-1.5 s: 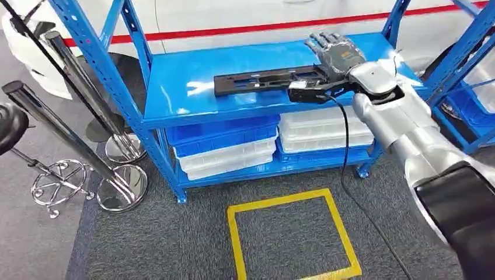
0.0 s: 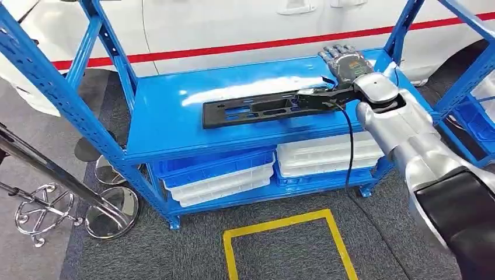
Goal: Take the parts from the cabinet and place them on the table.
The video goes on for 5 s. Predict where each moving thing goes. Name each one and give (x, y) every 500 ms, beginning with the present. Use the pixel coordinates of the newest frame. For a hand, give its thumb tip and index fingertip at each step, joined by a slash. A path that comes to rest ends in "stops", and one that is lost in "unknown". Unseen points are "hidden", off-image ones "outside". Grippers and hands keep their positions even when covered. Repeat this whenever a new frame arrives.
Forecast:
black plastic license plate holder: (272, 107) (285, 115) (280, 115) (288, 117) (281, 115) (284, 116) (288, 116) (294, 117) stops
right robot hand: (325, 80)/(319, 53) (328, 83)/(325, 56) (332, 87)/(329, 61) (337, 89)/(332, 66) (335, 94)/(328, 77) (332, 106)/(326, 92) (330, 118)/(324, 106) (328, 122)/(316, 109) (321, 126)/(306, 109) (301, 136)/(286, 121) (290, 142)/(275, 122)

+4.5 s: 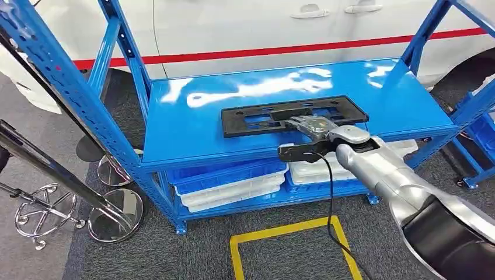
right robot hand: (300, 137)/(285, 121) (289, 142)/(274, 122) (280, 152)/(265, 115) (287, 141)/(282, 96) (301, 140)/(300, 97) (315, 139)/(319, 98) (312, 145)/(313, 104) (304, 147)/(304, 106) (304, 144)/(304, 102) (307, 142)/(308, 98) (308, 142)/(310, 98)

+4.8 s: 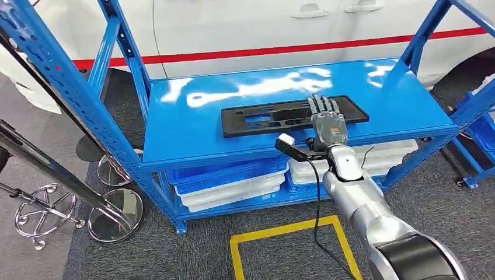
black plastic license plate holder: (293, 116) (296, 118) (297, 121) (299, 125) (297, 128) (293, 128) (296, 128) (297, 128) (303, 131) (308, 133) (314, 125)
right robot hand: (308, 142)/(309, 97) (309, 142)/(311, 99) (311, 144)/(312, 101) (313, 146)/(314, 104) (315, 148)/(316, 105) (315, 149)/(317, 107) (309, 149)/(307, 112) (301, 144)/(296, 119) (303, 141)/(297, 126) (306, 138)/(300, 124) (315, 119)/(308, 104)

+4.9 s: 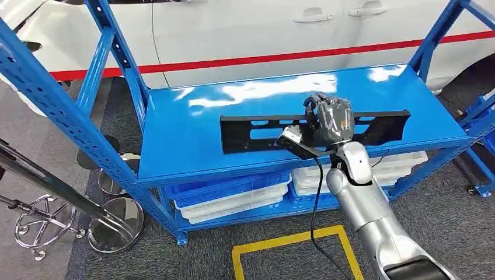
black plastic license plate holder: (315, 132) (311, 97) (314, 89) (320, 83) (326, 82) (325, 84) (323, 91) (328, 99) (332, 107) (337, 110) (343, 108)
right robot hand: (313, 126)/(307, 111) (320, 92)/(312, 77) (325, 82)/(317, 66) (331, 76)/(323, 61) (336, 74)/(329, 59) (335, 77)/(327, 62) (332, 84)/(324, 69) (337, 93)/(329, 78) (342, 102)/(334, 87) (347, 106)/(339, 91) (353, 104)/(345, 90)

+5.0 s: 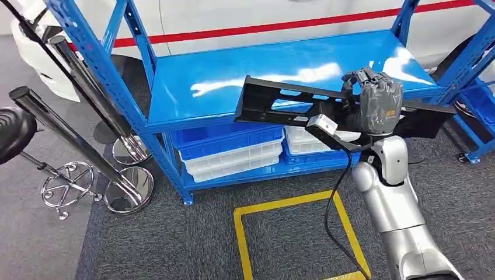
right robot hand: (353, 104)/(345, 90) (353, 99)/(345, 84) (357, 97)/(350, 82) (355, 97)/(348, 81) (357, 96)/(351, 81) (358, 96)/(352, 81) (358, 97)/(351, 81) (357, 96)/(350, 82) (359, 98)/(353, 84) stops

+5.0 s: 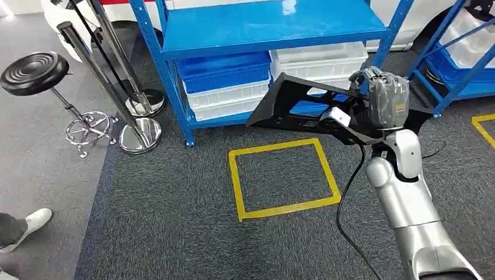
black plastic license plate holder: (340, 112) (340, 113) (343, 114) (343, 114) (342, 116) (341, 117) (340, 117) (341, 123) stops
human hand on the left: outside outside outside outside outside outside outside (34, 59)/(26, 69) (75, 44)/(66, 54) (95, 39)/(86, 48) (105, 38)/(96, 47)

